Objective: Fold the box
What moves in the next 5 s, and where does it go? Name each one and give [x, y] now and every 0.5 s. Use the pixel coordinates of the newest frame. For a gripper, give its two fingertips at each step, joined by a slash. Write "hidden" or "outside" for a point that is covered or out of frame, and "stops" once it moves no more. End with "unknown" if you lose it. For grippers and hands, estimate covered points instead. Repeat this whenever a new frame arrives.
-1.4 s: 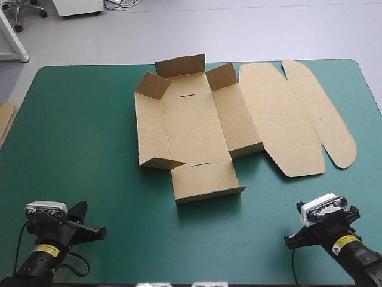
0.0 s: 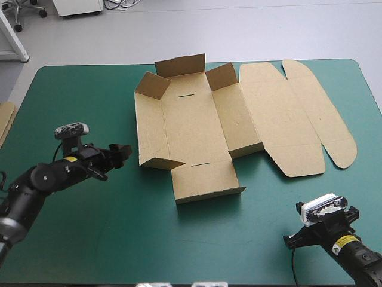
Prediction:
brown cardboard box: [236, 124] [236, 124] [236, 124] [237, 124] [236, 131] [218, 143] [206, 149] [215, 166] [216, 174] [217, 180] [221, 183]
left gripper: [130, 150]/[131, 153] [142, 147]/[141, 151] [154, 144]/[151, 149] [163, 142]/[158, 147] [156, 136]/[150, 141] [138, 121]/[133, 122] [144, 107]/[140, 104] [169, 115]/[167, 109] [178, 119]/[176, 113] [184, 124]/[184, 119] [186, 133]/[186, 128]
right gripper: [285, 237]/[318, 210] [284, 237]/[318, 211] [284, 237]/[318, 211] [284, 237]/[318, 211] [284, 237]/[318, 211] [284, 237]/[318, 211] [284, 237]/[318, 211] [286, 236]/[320, 211] [294, 231]/[331, 211] [302, 227]/[341, 209] [307, 222]/[347, 206]

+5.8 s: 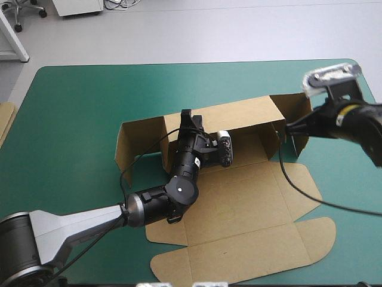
right gripper: [289, 127]/[324, 113] [313, 74]/[320, 70] [319, 77]/[323, 73] [318, 80]/[320, 76] [305, 81]/[307, 77] [295, 83]/[297, 80] [294, 92]/[296, 88] [282, 113]/[284, 109] [278, 134]/[279, 130] [273, 145]/[274, 141] [264, 147]/[265, 144]

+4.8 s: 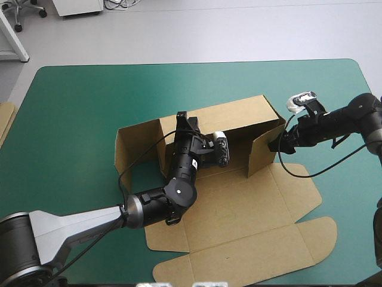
left gripper: [187, 142]/[186, 136] [187, 142]/[186, 136] [187, 142]/[187, 136] [187, 142]/[187, 136] [188, 143]/[187, 134] [190, 149]/[190, 127] [196, 159]/[198, 129] [186, 161]/[179, 131] [118, 99]/[127, 112] [96, 98]/[101, 108] [73, 98]/[75, 104]
right gripper: [268, 148]/[269, 144] [257, 147]/[258, 143] [248, 142]/[250, 138] [247, 141]/[254, 132] [250, 143]/[264, 130] [255, 139]/[260, 134] [255, 138]/[258, 135] [255, 138]/[258, 134] [255, 137]/[258, 134] [258, 132]/[262, 130] [262, 127]/[267, 126]

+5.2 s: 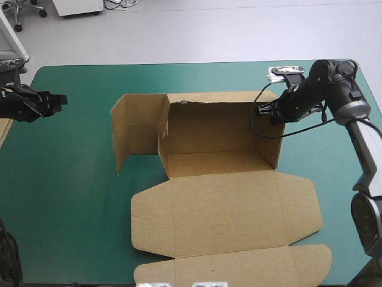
brown cardboard box: [221, 185] [224, 186] [229, 187] [230, 191] [231, 195] [228, 195] [224, 194] [223, 190] [225, 179] [227, 169] [227, 168]
right gripper: [263, 126]/[268, 124] [260, 124]/[268, 123] [257, 123]/[268, 121] [266, 144]/[281, 137] [275, 164]/[291, 152] [270, 161]/[282, 152] [266, 158]/[273, 153] [264, 151]/[268, 149] [265, 136]/[270, 134] [267, 121]/[271, 120] [260, 115]/[273, 113]

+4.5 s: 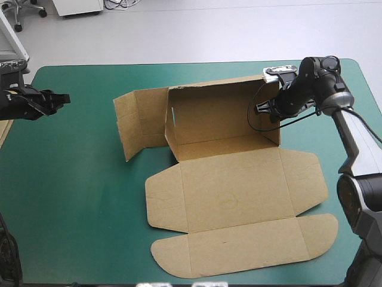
brown cardboard box: [227, 168] [227, 167] [227, 169] [227, 172] [228, 175] [228, 178] [229, 180] [218, 181] [213, 180] [222, 182] [227, 186]
left gripper: [69, 96]/[70, 101] [70, 97]/[70, 102] [69, 99]/[70, 103] [69, 99]/[69, 104] [69, 99]/[69, 104] [69, 99]/[69, 104] [69, 99]/[69, 103] [68, 98]/[69, 103] [69, 99]/[70, 104] [70, 101]/[71, 106] [72, 103]/[73, 108]
right gripper: [267, 120]/[272, 119] [259, 115]/[274, 113] [261, 104]/[278, 102] [270, 131]/[289, 122] [266, 139]/[287, 130] [260, 143]/[284, 135] [254, 148]/[280, 141] [257, 141]/[262, 139] [257, 133]/[262, 131] [266, 132]/[271, 131] [264, 136]/[271, 134]

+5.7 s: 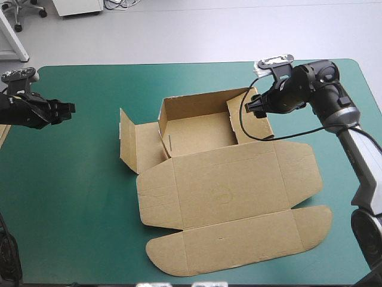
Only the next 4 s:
brown cardboard box: [226, 176] [226, 176] [226, 175] [227, 172] [225, 141] [218, 120] [214, 119] [224, 118] [227, 118]
left gripper: [74, 106]/[75, 111] [75, 106]/[76, 111] [75, 106]/[76, 110] [75, 105]/[76, 110] [75, 105]/[76, 110] [80, 108]/[81, 113] [94, 103]/[95, 107] [122, 83]/[122, 86] [142, 60]/[143, 63]
right gripper: [254, 117]/[269, 113] [249, 118]/[267, 114] [245, 118]/[264, 115] [249, 113]/[257, 111] [264, 79]/[269, 78] [269, 58]/[274, 57] [268, 54]/[274, 53] [271, 54]/[277, 52] [269, 60]/[274, 59]

